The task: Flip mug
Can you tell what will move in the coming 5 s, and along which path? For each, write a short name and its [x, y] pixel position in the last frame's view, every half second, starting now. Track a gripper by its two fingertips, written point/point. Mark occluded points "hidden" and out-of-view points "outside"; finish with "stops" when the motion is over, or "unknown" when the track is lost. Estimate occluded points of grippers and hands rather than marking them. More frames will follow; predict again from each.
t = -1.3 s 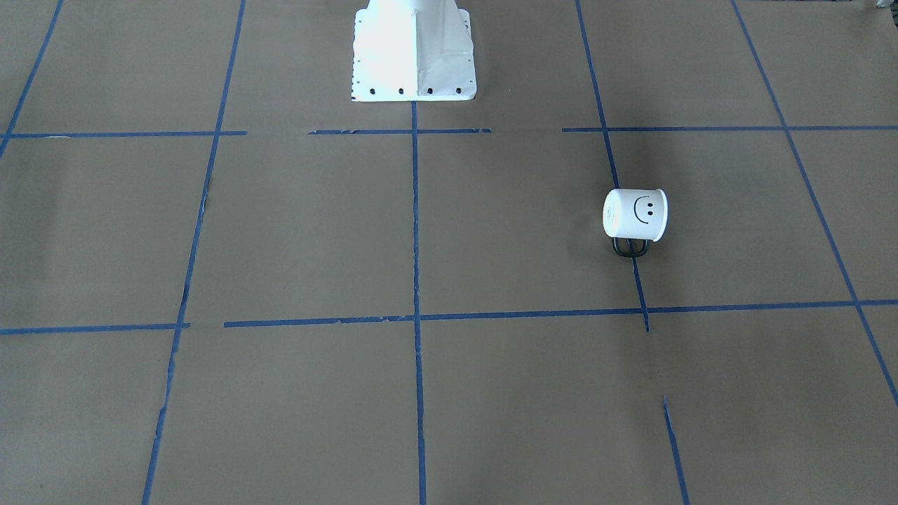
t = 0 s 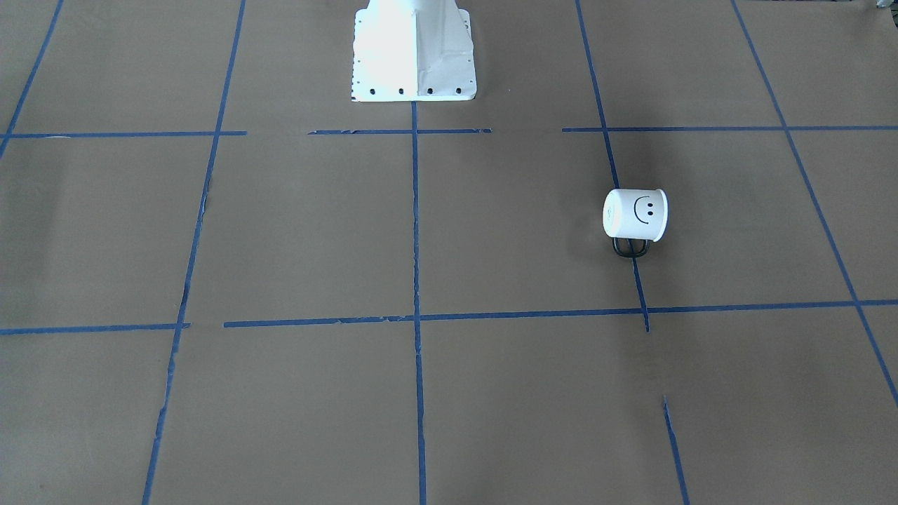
white smiley mug with black handle: [636, 217] [636, 217] [636, 217] [636, 217] [636, 217] [636, 217] [630, 215] [617, 215] [595, 228] [526, 233] [460, 236]
robot's left gripper: outside outside/[852, 211] [791, 193]/[758, 179] [743, 161]/[726, 132] [713, 193]/[703, 161] [675, 216]/[666, 186] [644, 210]/[637, 185] [614, 199]/[614, 196] [595, 220]/[594, 219] [532, 251]/[530, 251] [446, 239]/[444, 240]

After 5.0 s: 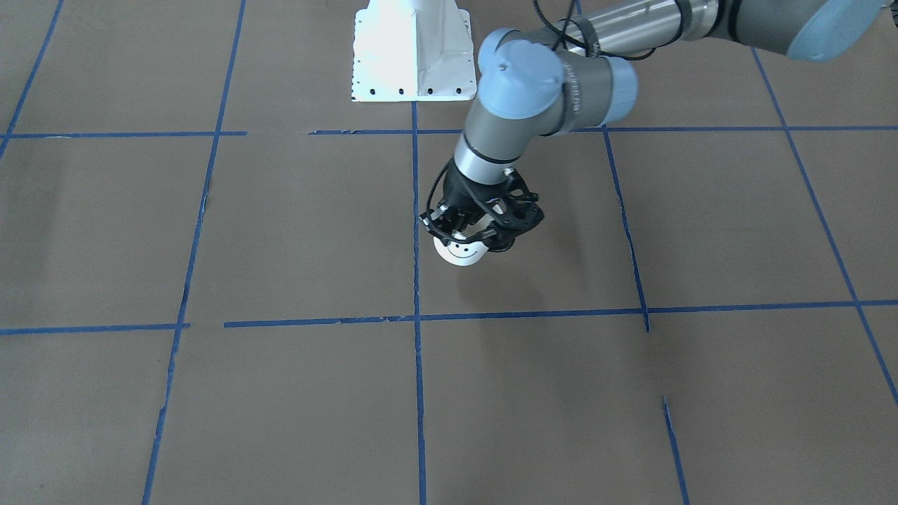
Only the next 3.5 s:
white smiley mug with black handle: [462, 237] [433, 215] stops
robot's left gripper: [450, 240]/[448, 241] [415, 225]/[413, 226] [424, 215]/[401, 226] [540, 193]/[489, 204] [755, 201]/[694, 200] outside outside outside

